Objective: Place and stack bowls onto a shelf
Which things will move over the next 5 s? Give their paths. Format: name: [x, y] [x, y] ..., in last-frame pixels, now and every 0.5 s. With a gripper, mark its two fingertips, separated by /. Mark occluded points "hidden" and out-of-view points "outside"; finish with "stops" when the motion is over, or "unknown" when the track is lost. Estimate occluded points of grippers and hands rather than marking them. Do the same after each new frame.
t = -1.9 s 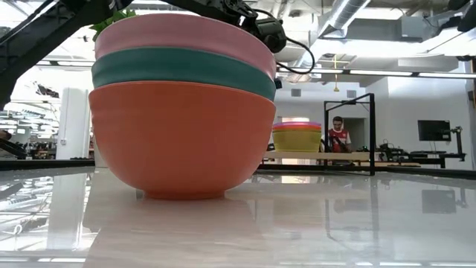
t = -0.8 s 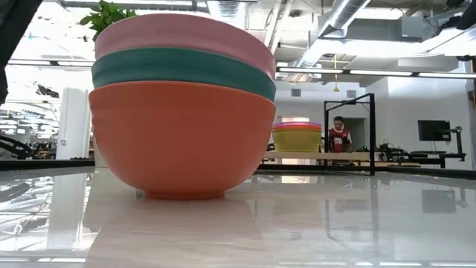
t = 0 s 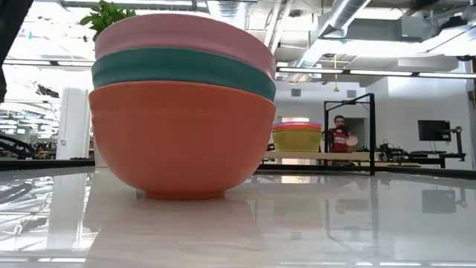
robot's left gripper: outside outside outside outside outside [178, 18]/outside [178, 10]/outside [162, 74]/[170, 64] [158, 97]/[168, 83] [157, 104]/[167, 93] [162, 118]/[172, 106]
robot's right gripper: outside/[414, 12] outside outside outside outside outside outside outside stops

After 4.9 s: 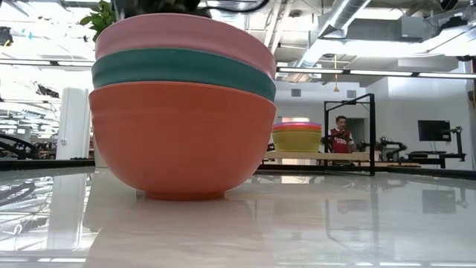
pink bowl: [185, 80] [172, 67] [202, 39] [221, 25] [216, 29] [216, 46] [218, 70] [220, 94] [225, 102] [241, 67] [252, 31]
teal bowl: [184, 110] [170, 104] [203, 76] [222, 58] [213, 70] [211, 123] [215, 127] [219, 130] [225, 132] [232, 130] [232, 130]
orange bowl: [182, 139] [168, 137] [191, 138] [210, 139] [210, 139] [210, 141] [214, 142] [218, 143] [225, 145] [232, 146] [232, 146]
robot's left gripper: [162, 114]/[171, 102] [158, 113]/[161, 109] [180, 85]/[180, 85] [204, 46]/[204, 46] [190, 58]/[190, 58] [197, 87]/[199, 85] [204, 89]/[211, 82] [205, 91]/[212, 82] [208, 90]/[211, 87] [215, 70]/[215, 70] [238, 27]/[238, 27]

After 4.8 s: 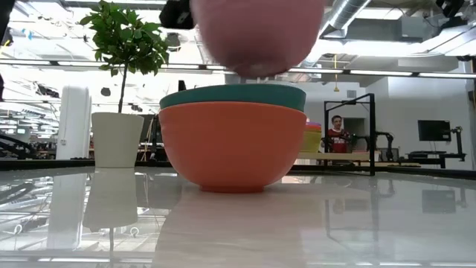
pink bowl: [257, 28] [245, 35] [232, 42] [226, 93] hidden hidden hidden hidden hidden hidden hidden
robot's left gripper: [225, 41]/[225, 41] [231, 25]/[232, 25] [221, 45]/[221, 45] [221, 84]/[221, 84] [222, 103]/[222, 103] [222, 105]/[223, 103] [232, 77]/[233, 75] [226, 94]/[226, 94] [226, 100]/[226, 100] [225, 108]/[225, 108] [224, 96]/[224, 96]
robot's right gripper: outside outside outside/[416, 1] outside/[413, 5] outside/[412, 7] outside/[412, 8] stops

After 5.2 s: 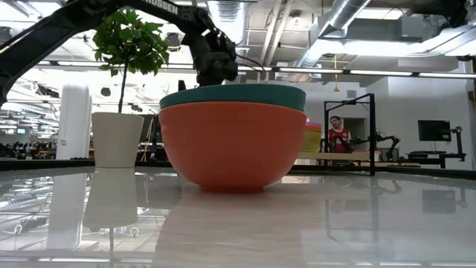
robot's left gripper: [220, 107]/[220, 107] [224, 101]/[224, 101] [218, 109]/[218, 109] [222, 92]/[222, 92] [235, 49]/[235, 48] [240, 7]/outside [261, 33]/[261, 20] [274, 69]/[272, 62] [284, 73]/[281, 64] [278, 97]/[271, 93] [274, 106]/[264, 102]

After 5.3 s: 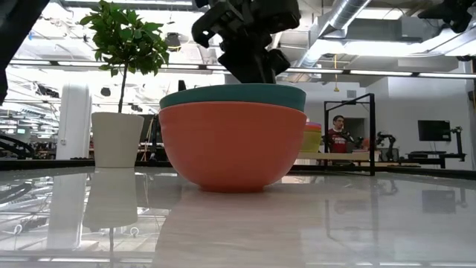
teal bowl: [232, 130] [232, 130] [256, 96] [271, 63] [272, 32] [259, 44] [234, 82] [222, 102] [220, 111] stops
orange bowl: [232, 146] [232, 146] [253, 146] [266, 146] stops
robot's left gripper: [273, 104]/[266, 101] [274, 124]/[267, 121] [274, 116]/[274, 116] [271, 90]/[271, 90] [278, 44]/[278, 44] [250, 58]/[250, 58] [229, 81]/[229, 81] [218, 102]/[218, 102] [223, 102]/[223, 101] [227, 97]/[229, 92] [228, 78]/[228, 76]
robot's right gripper: outside/[419, 18] outside/[419, 18] outside/[419, 18] outside/[419, 19] outside/[419, 19] outside/[416, 20] [420, 0]/[416, 21] stops

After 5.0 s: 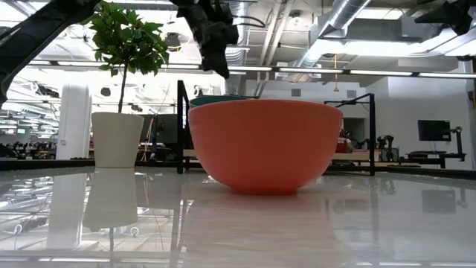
robot's left gripper: [228, 78]/[228, 76] [227, 98]/[227, 98] [233, 84]/[233, 84] [227, 96]/[227, 96] [230, 97]/[230, 97] [206, 95]/[206, 95] [200, 98]/[200, 98] [201, 100]/[201, 100] [210, 90]/[210, 90] [244, 31]/[243, 22] outside

